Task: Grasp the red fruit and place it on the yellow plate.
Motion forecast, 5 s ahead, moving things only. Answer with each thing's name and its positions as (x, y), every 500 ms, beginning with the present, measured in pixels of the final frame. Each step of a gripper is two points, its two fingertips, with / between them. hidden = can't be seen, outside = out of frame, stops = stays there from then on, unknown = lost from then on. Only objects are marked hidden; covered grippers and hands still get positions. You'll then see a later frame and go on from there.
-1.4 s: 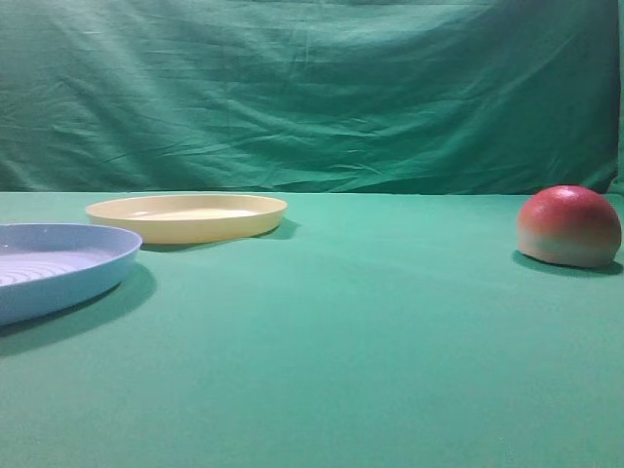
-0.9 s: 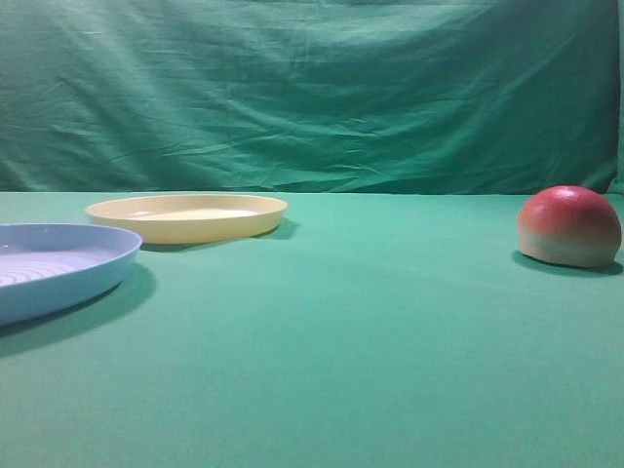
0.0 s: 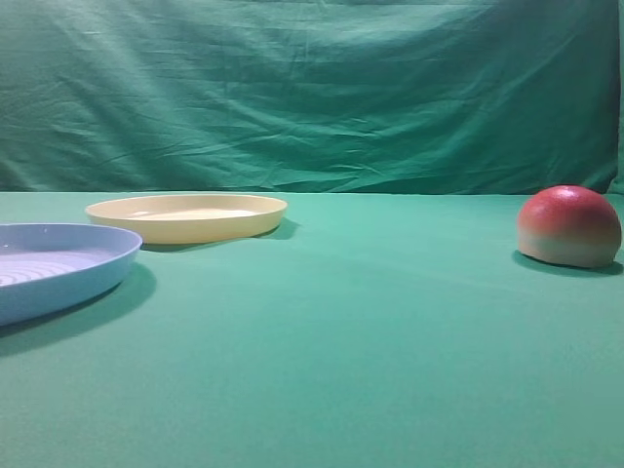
red fruit: (569, 226) (569, 226) (569, 226) (569, 226) (569, 226) (569, 226) (569, 226) (563, 219) (557, 212) (341, 54) (185, 164)
black robot gripper: outside outside outside outside outside outside (542, 163)/(622, 161) (544, 198)/(602, 191) (545, 233)/(579, 221) (328, 72)/(362, 59) (171, 184)/(209, 175)

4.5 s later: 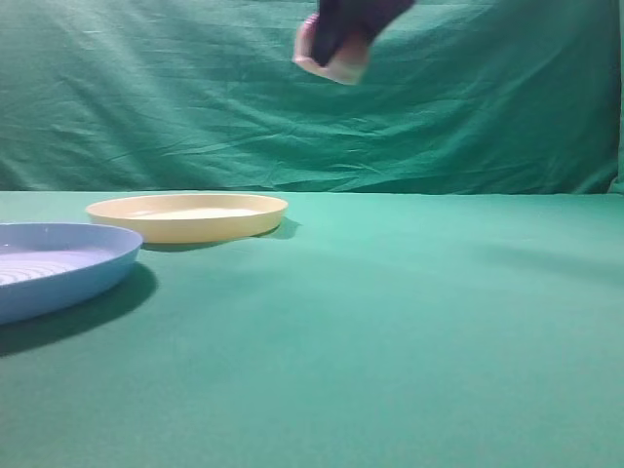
red fruit: (332, 48) (185, 165) (175, 188) (171, 198) stops
black robot gripper: (320, 65)/(353, 53) (171, 182)/(209, 172) (173, 117)/(219, 112) outside outside outside outside outside outside outside outside

